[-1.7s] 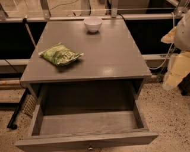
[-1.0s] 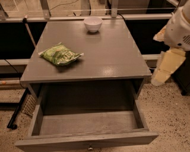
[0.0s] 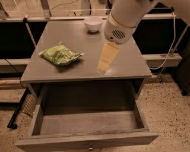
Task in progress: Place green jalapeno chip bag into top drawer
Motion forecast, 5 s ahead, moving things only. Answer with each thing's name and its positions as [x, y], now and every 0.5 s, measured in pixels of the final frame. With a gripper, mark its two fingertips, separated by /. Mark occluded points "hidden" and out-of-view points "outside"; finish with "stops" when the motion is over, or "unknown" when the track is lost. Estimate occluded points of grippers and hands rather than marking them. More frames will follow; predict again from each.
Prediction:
green jalapeno chip bag: [61, 55] [61, 55] [61, 55] [61, 55] [61, 55] [61, 55] [61, 55] [61, 55] [60, 54] [58, 53] [55, 54]
robot gripper with yellow fingers: [101, 73]/[107, 36] [91, 73]/[98, 37] [80, 70]/[86, 36] [71, 67]/[78, 35] [66, 65]/[73, 35] [62, 62]/[70, 35] [60, 62]/[68, 37] [61, 63]/[68, 42] [63, 61]/[66, 49] [64, 58]/[66, 52] [63, 58]/[65, 52]

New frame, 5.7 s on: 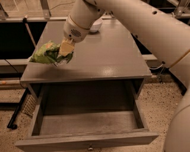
green jalapeno chip bag: [52, 54] [53, 64] [55, 76] [58, 87] [61, 93] [65, 98] [69, 99] [70, 99] [68, 100] [67, 101] [70, 105]
robot gripper with yellow fingers: [61, 57]/[63, 52] [63, 67]/[64, 62] [65, 79]/[67, 74] [68, 90]/[70, 85] [71, 97]/[73, 92] [75, 102]/[76, 97] [77, 103]/[79, 98] [78, 103]/[79, 98] [75, 103]/[76, 99] [74, 104]/[75, 100] [73, 107]/[75, 99]

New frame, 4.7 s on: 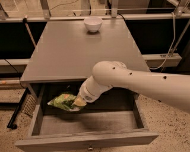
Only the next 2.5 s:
green jalapeno chip bag: [67, 102] [71, 106] [75, 110] stops
robot gripper with yellow fingers: [74, 105]/[75, 100] [73, 109]/[75, 99] [72, 113]/[75, 97] [72, 119]/[81, 93] [75, 121]/[84, 94] [84, 124]/[98, 93]

